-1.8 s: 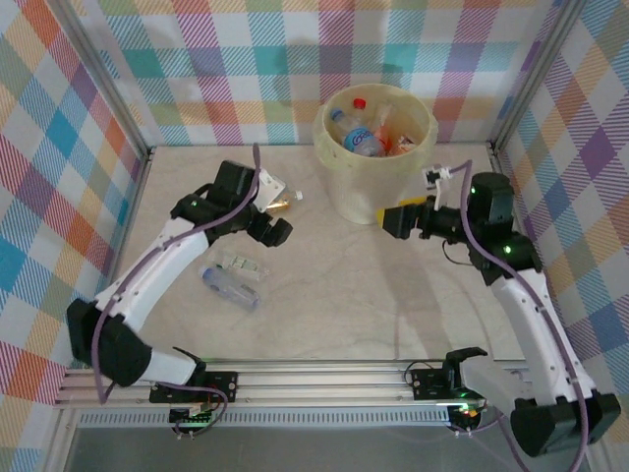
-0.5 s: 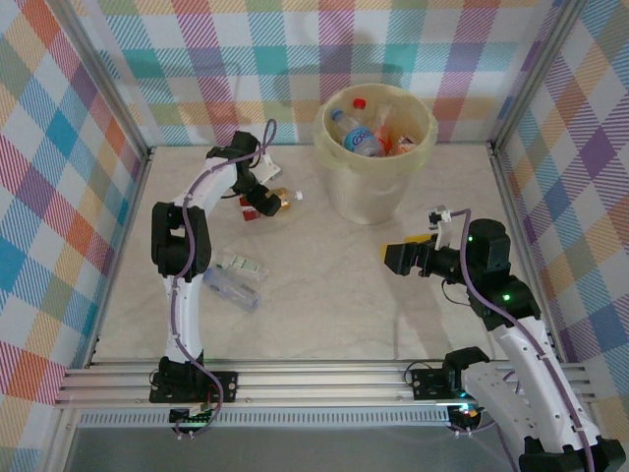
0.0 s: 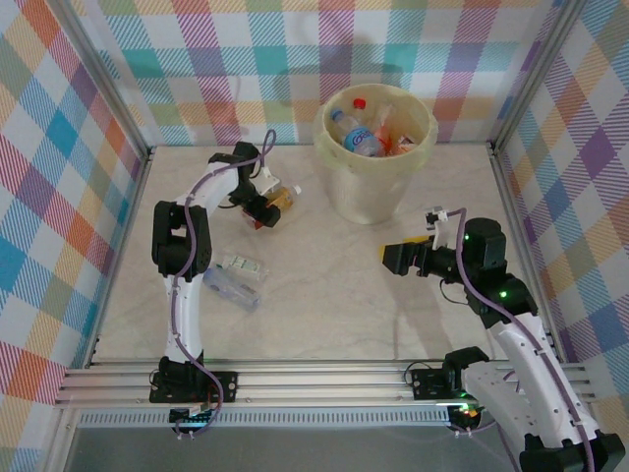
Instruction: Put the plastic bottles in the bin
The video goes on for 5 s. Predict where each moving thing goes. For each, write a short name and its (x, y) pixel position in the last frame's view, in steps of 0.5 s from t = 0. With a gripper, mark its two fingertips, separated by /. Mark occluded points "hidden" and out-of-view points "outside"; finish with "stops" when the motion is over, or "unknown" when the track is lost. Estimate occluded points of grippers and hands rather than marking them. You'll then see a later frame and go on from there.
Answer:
amber bottle with red label: (272, 206) (277, 200) (282, 195) (307, 224) (321, 241) (332, 234) (347, 205) (363, 177) (388, 132) (397, 113) (401, 112)
robot's left gripper: (254, 206)/(274, 223) (263, 216)/(278, 227) (271, 212)/(288, 216) (303, 253)/(319, 258) (314, 260)/(330, 267) (319, 263)/(335, 271) (316, 252)/(341, 267) (291, 234)/(318, 252) (260, 235)/(290, 263) (248, 233)/(280, 263) (253, 235)/(285, 264)
robot's right gripper: (382, 241)/(406, 235) (381, 243)/(405, 237) (374, 239)/(393, 239) (347, 221)/(365, 227) (327, 214)/(347, 223) (319, 217)/(333, 222) (328, 211)/(343, 214) (357, 158)/(378, 155) (378, 98)/(405, 94) (390, 79)/(416, 74) (400, 82)/(426, 79)

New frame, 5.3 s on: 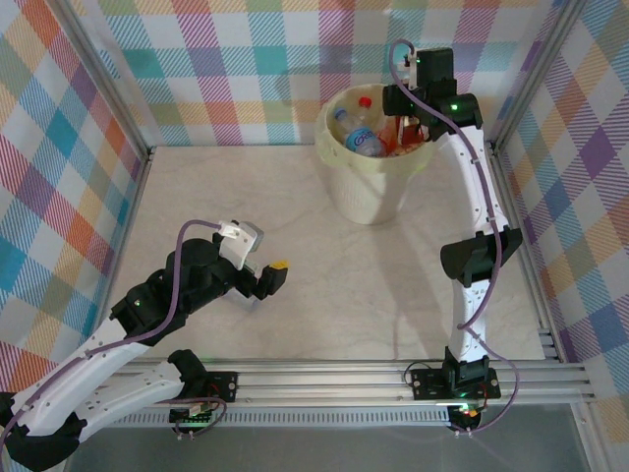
amber bottle with red label: (403, 113) (388, 114) (379, 116) stops
clear bluish bottle: (231, 287) (231, 287) (231, 287) (231, 287) (231, 287) (231, 287) (233, 281) (228, 288) (235, 269) (247, 259) (261, 254)
robot's left gripper: (253, 235)/(285, 263) (242, 237)/(278, 259) (224, 254)/(262, 262) (209, 284)/(240, 275) (214, 294)/(235, 281) (218, 291)/(236, 278) (221, 283)/(236, 271) (223, 288)/(237, 277) (225, 266)/(236, 257) (251, 262)/(261, 252) (265, 254)/(275, 244)
robot's right gripper: (399, 90)/(433, 87) (395, 94)/(431, 91) (386, 110)/(422, 108) (376, 160)/(405, 155) (360, 218)/(379, 214) (357, 230)/(375, 228) (352, 238)/(370, 235) (343, 250)/(360, 247) (312, 261)/(329, 261) (275, 262)/(290, 264) (267, 263)/(281, 265)

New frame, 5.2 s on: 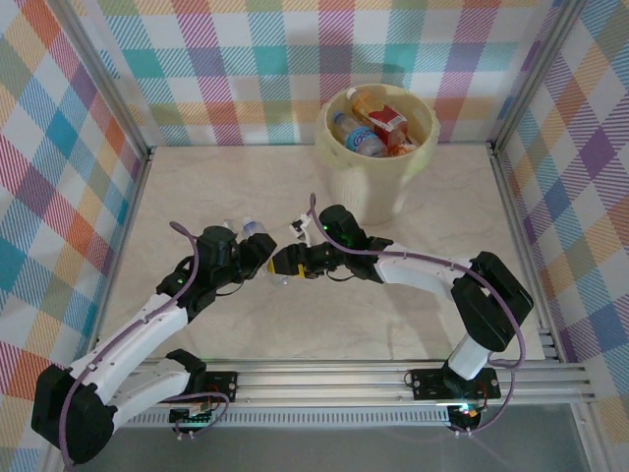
clear bluish bottle: (266, 252) (270, 251) (306, 225) (360, 161) (396, 118) (411, 101) (412, 95) (407, 99) (401, 108) stops
robot's left gripper: (267, 253)/(277, 243) (269, 253)/(282, 238) (261, 219)/(285, 207) (276, 206)/(300, 225) (278, 216)/(301, 238) (280, 219)/(303, 240) (280, 218)/(304, 239) (279, 218)/(303, 238) (276, 217)/(302, 235) (233, 240)/(268, 236) (225, 265)/(254, 250)
robot's right gripper: (267, 263)/(280, 265) (272, 263)/(281, 264) (306, 244)/(317, 243) (359, 184)/(374, 180) (401, 138)/(421, 133) (414, 116)/(433, 109) (419, 111)/(438, 102) (411, 115)/(436, 103) (406, 117)/(436, 105) (399, 126)/(433, 121) (383, 187)/(408, 183)

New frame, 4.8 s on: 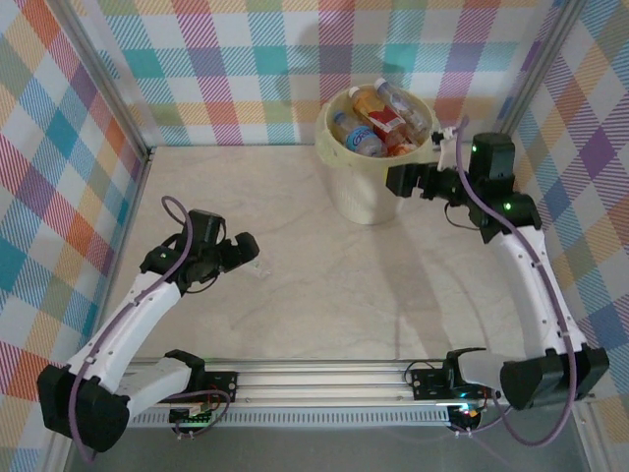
clear bottle with white label: (245, 261) (245, 261) (246, 260) (262, 251) (280, 242) (292, 236) (298, 232) (304, 229) (330, 189) (367, 131) (366, 108)
robot's left gripper: (220, 261)/(253, 249) (235, 265)/(261, 249) (239, 264)/(259, 251) (247, 256)/(262, 246) (281, 247)/(294, 238) (291, 240)/(303, 229) (298, 238)/(309, 227) (297, 232)/(316, 214) (274, 200)/(294, 190) (271, 216)/(295, 214) (270, 219)/(295, 217)
robot's right gripper: (389, 165)/(418, 161) (375, 212)/(396, 208) (364, 226)/(385, 222) (353, 233)/(372, 231) (322, 244)/(338, 246) (310, 247)/(325, 251) (301, 241)/(313, 245) (306, 240)/(316, 242) (351, 222)/(365, 220) (374, 148)/(391, 145) (360, 119)/(376, 122)

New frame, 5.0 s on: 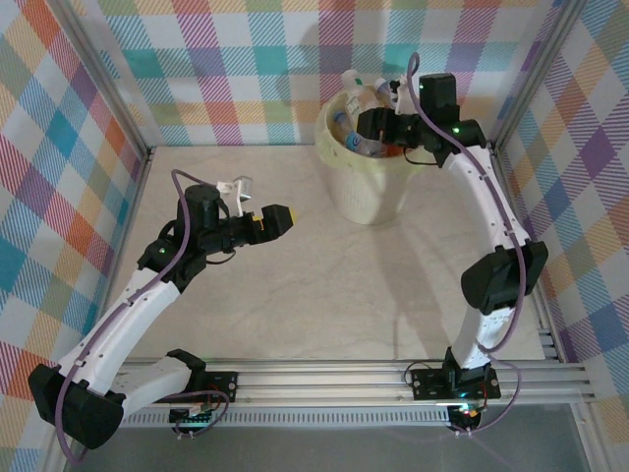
robot's left gripper: (270, 219)/(295, 217) (272, 222)/(296, 220) (271, 222)/(296, 220) (271, 222)/(295, 220) (266, 220)/(291, 222) (250, 217)/(280, 224) (236, 216)/(270, 222) (217, 228)/(254, 234) (208, 244)/(246, 250) (190, 248)/(227, 249) (198, 237)/(233, 239)
robot's right gripper: (361, 119)/(376, 121) (362, 114)/(378, 118) (364, 125)/(383, 127) (364, 128)/(389, 129) (383, 125)/(415, 125) (397, 168)/(435, 164) (407, 217)/(444, 210) (405, 231)/(441, 229) (419, 238)/(456, 239) (417, 236)/(454, 237) (422, 234)/(459, 236)

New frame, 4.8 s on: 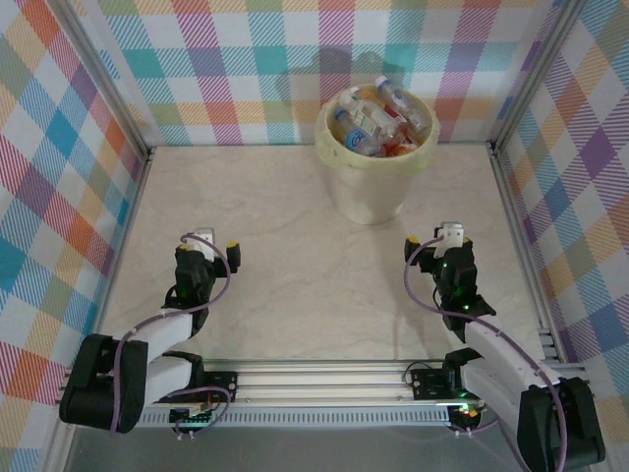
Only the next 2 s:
robot's left gripper: (196, 241)/(231, 243) (200, 239)/(233, 241) (203, 227)/(236, 228) stops
robot's right gripper: (420, 233)/(457, 235) (425, 234)/(462, 238) (421, 235)/(457, 237) (417, 227)/(451, 226) (421, 221)/(455, 222)

